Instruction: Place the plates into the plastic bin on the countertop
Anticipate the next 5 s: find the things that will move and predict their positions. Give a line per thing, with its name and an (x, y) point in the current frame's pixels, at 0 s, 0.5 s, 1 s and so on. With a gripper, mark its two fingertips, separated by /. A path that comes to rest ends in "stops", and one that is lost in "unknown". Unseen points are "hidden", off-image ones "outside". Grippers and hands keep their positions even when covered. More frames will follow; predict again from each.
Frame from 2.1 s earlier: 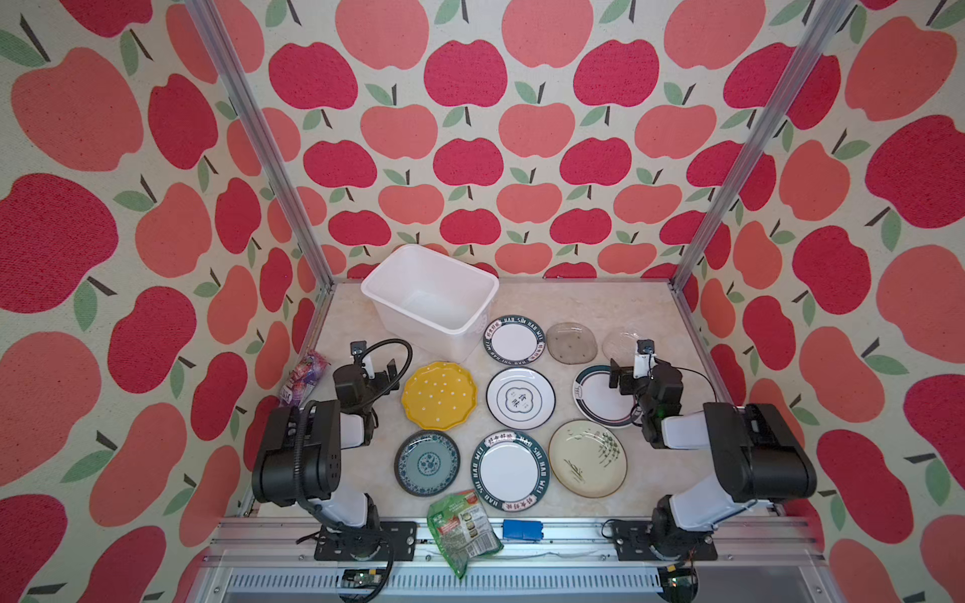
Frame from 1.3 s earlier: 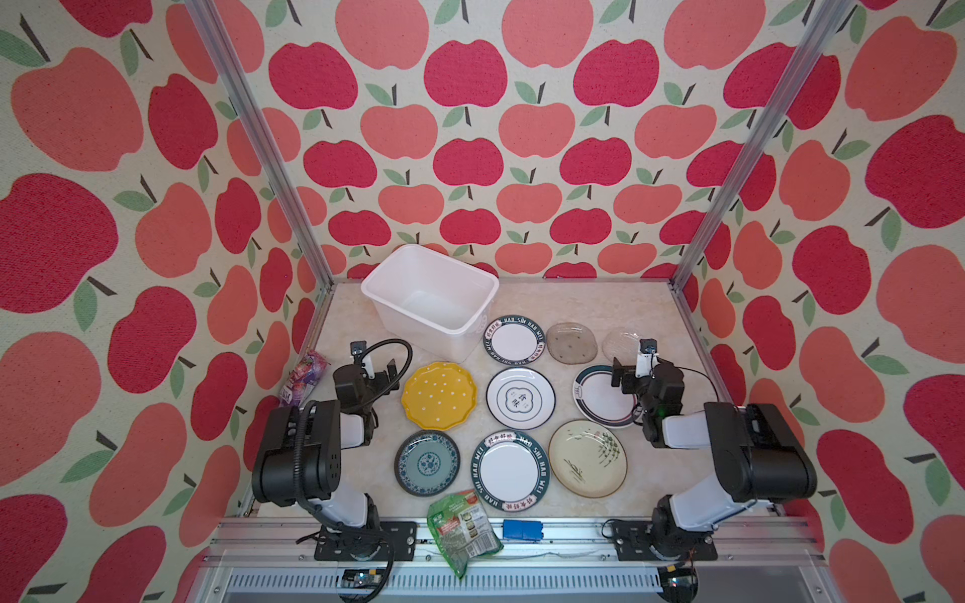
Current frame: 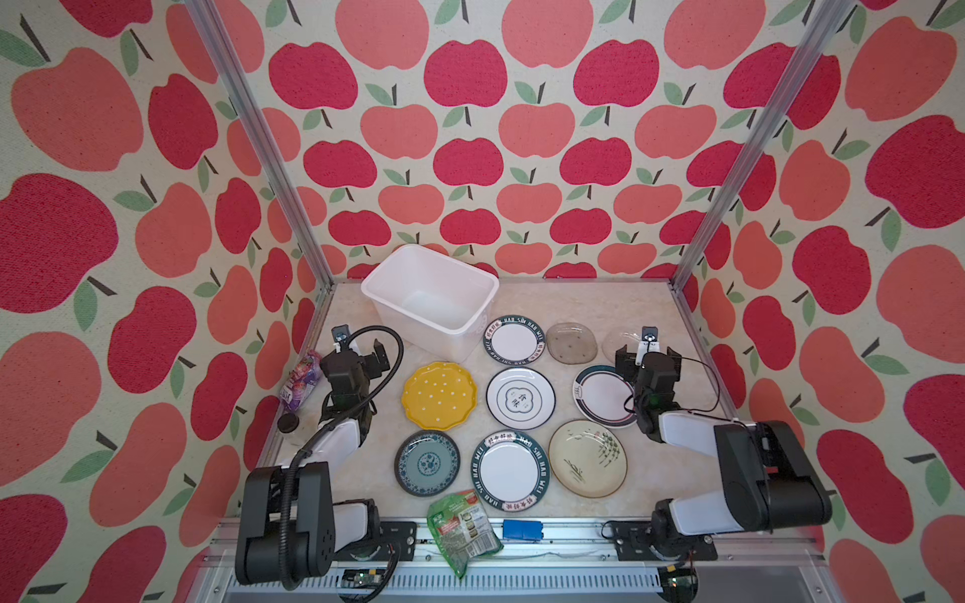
robot's left gripper: (338, 351)/(377, 341) (326, 364)/(363, 343) (366, 375)/(400, 358) (387, 404)/(417, 390) (391, 403)/(404, 395) (401, 396)/(410, 390) (404, 395)/(411, 391) (408, 397)/(411, 395) (408, 396)/(410, 394) (411, 395)/(414, 394) (420, 394)/(422, 392)
robot's right gripper: (627, 347)/(666, 349) (608, 323)/(648, 323) (586, 319)/(625, 314) (533, 357)/(557, 353) (514, 355)/(536, 354) (490, 354)/(505, 356) (485, 367)/(499, 368) (474, 384)/(490, 382) (473, 379)/(489, 377) stops

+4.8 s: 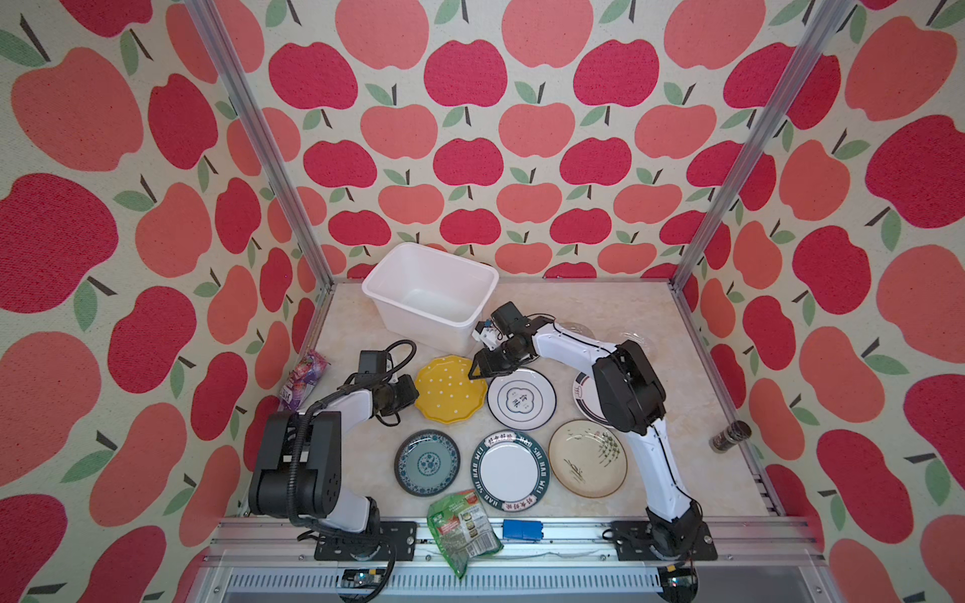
yellow dotted plate: (449, 389) (455, 384) (454, 381) (457, 384) (455, 392) (454, 389) (448, 323) (453, 282) (451, 273) stops
robot's left gripper: (416, 395)/(419, 393) (424, 391)/(426, 390) (421, 389)/(423, 387) (422, 390)/(424, 388) (412, 383)/(421, 378) (391, 376)/(418, 362) (362, 391)/(394, 371) (364, 378)/(395, 356) (365, 343)/(392, 319) (374, 306)/(393, 285) (389, 301)/(392, 297)
robot's right gripper: (469, 377)/(482, 376) (469, 376)/(480, 376) (472, 370)/(477, 371) (478, 373)/(482, 374) (475, 380)/(478, 383) (480, 384)/(483, 386) (474, 319)/(477, 323) (469, 266)/(472, 270) (474, 267)/(477, 271) stops

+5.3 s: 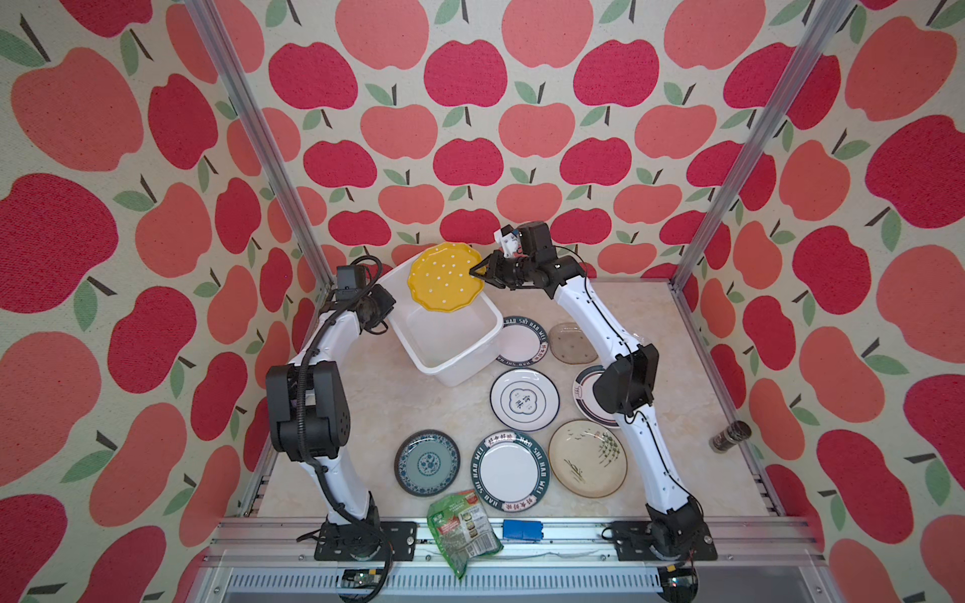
yellow dotted plate: (446, 277) (446, 297) (452, 303) (445, 299) (436, 295) (432, 301) (431, 312) (434, 324) (436, 330) stops
robot's left gripper: (388, 305)/(391, 302) (393, 314)/(397, 309) (394, 319)/(402, 309) (401, 320)/(408, 313) (403, 329)/(410, 322) stops
robot's right gripper: (470, 270)/(474, 273) (467, 288)/(472, 289) (471, 292)/(477, 292) (467, 288)/(472, 289) (455, 285)/(461, 286) (450, 300)/(456, 302) (448, 302)/(454, 304) (451, 317)/(457, 318) (452, 321)/(458, 321) stops

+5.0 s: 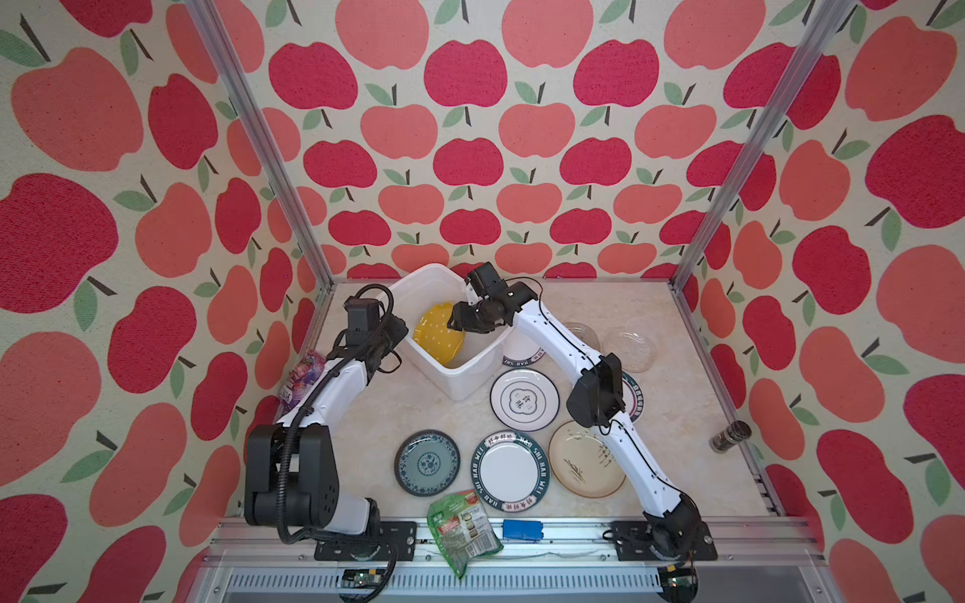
robot's left gripper: (397, 329)/(404, 321) (397, 328)/(405, 319) (397, 327)/(405, 317) (399, 318)/(403, 313) (391, 319)/(394, 316) (378, 324)/(383, 319) (378, 312)/(386, 303) (381, 308)/(395, 291) (383, 321)/(402, 302) stops
robot's right gripper: (448, 325)/(463, 327) (452, 328)/(468, 329) (456, 331)/(472, 331) (456, 324)/(472, 325) (455, 303)/(470, 305) (489, 292)/(503, 296) (528, 333)/(542, 337) (541, 378)/(555, 382) (546, 393)/(560, 397) stops

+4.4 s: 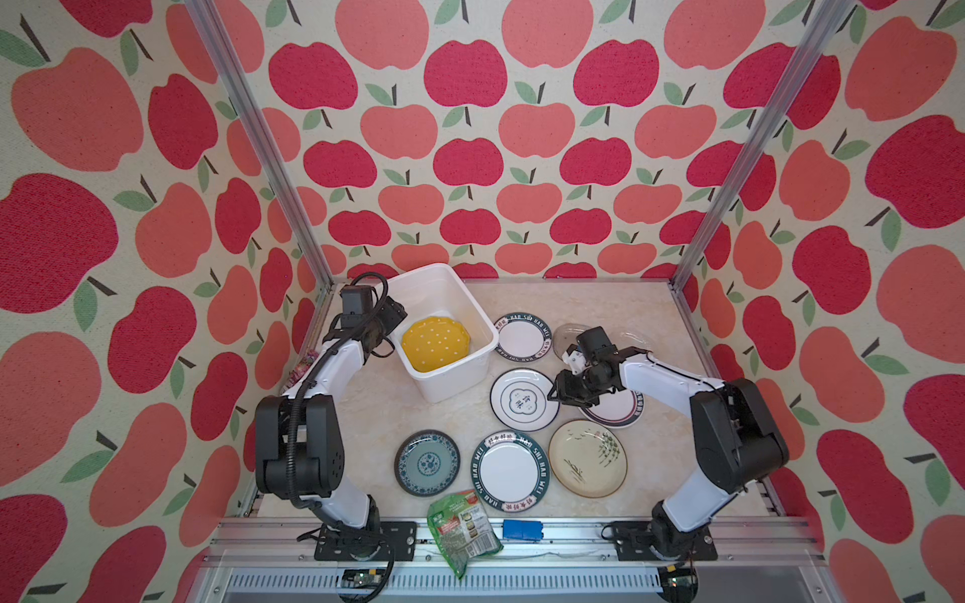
yellow dotted plate: (436, 345) (436, 345) (436, 345) (436, 345) (436, 345) (436, 345) (436, 345) (436, 345) (437, 345) (446, 349) (457, 364)
white plate with thin dark rim: (525, 399) (523, 399) (522, 399) (516, 398) (513, 398) (509, 398) (512, 394) (527, 377) (542, 331) (517, 283) (475, 278)
white plastic bin: (439, 332) (439, 332) (439, 332) (439, 332) (437, 332) (437, 332) (437, 332) (438, 332) (439, 331) (447, 334) (462, 347)
robot's left gripper: (384, 325)/(402, 306) (384, 327)/(404, 305) (385, 327)/(403, 305) (386, 327)/(403, 305) (384, 327)/(401, 305) (384, 328)/(400, 307) (382, 331)/(398, 309) (381, 331)/(398, 309) (389, 319)/(399, 306) (409, 317)/(412, 313) (414, 338)/(417, 334)
robot's right gripper: (549, 398)/(562, 402) (546, 398)/(558, 403) (543, 397)/(552, 402) (537, 393)/(544, 398) (532, 387)/(537, 393) (528, 390)/(530, 392) (529, 389)/(530, 390) (551, 367)/(552, 368) (571, 325)/(572, 326) (546, 264)/(547, 265) (504, 266)/(506, 267)

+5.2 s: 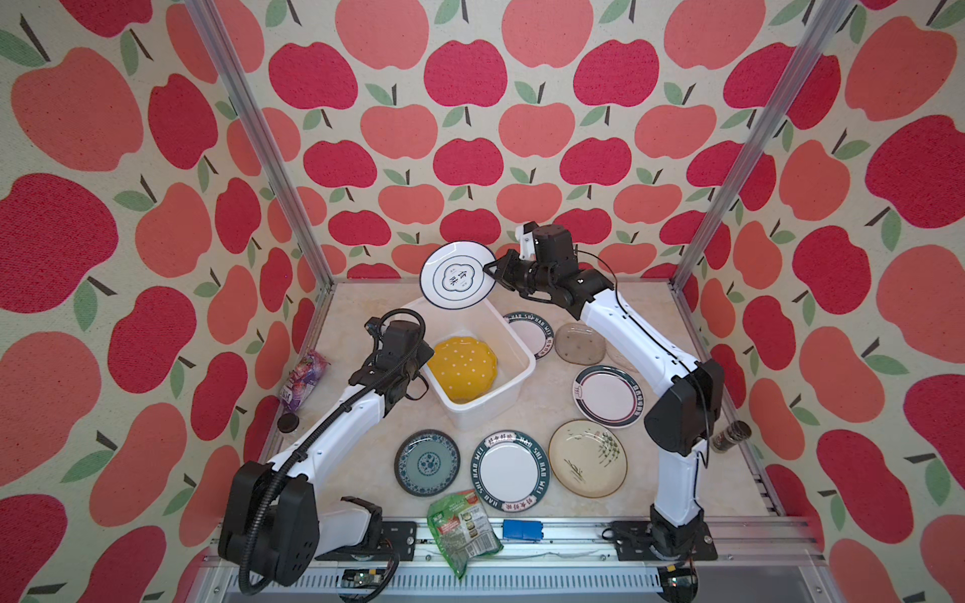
white plate with thin dark rim: (458, 276) (456, 285) (446, 298) (451, 301) (446, 315) (437, 333) (436, 346) (439, 353) (442, 358) stops
robot's left gripper: (415, 347)/(419, 344) (403, 354)/(407, 349) (356, 347)/(380, 314) (352, 353)/(381, 322) (364, 355)/(393, 325) (358, 362)/(386, 332) (355, 375)/(383, 344) (355, 376)/(383, 345) (353, 381)/(380, 349) stops
robot's right gripper: (485, 267)/(486, 268) (482, 277)/(484, 278) (468, 290)/(469, 291) (476, 290)/(477, 291) (468, 307)/(469, 308) (458, 322)/(460, 323) (454, 335)/(455, 336) (458, 339)/(462, 342) (459, 342)/(465, 345) (465, 345)/(471, 348) (472, 338)/(477, 342)

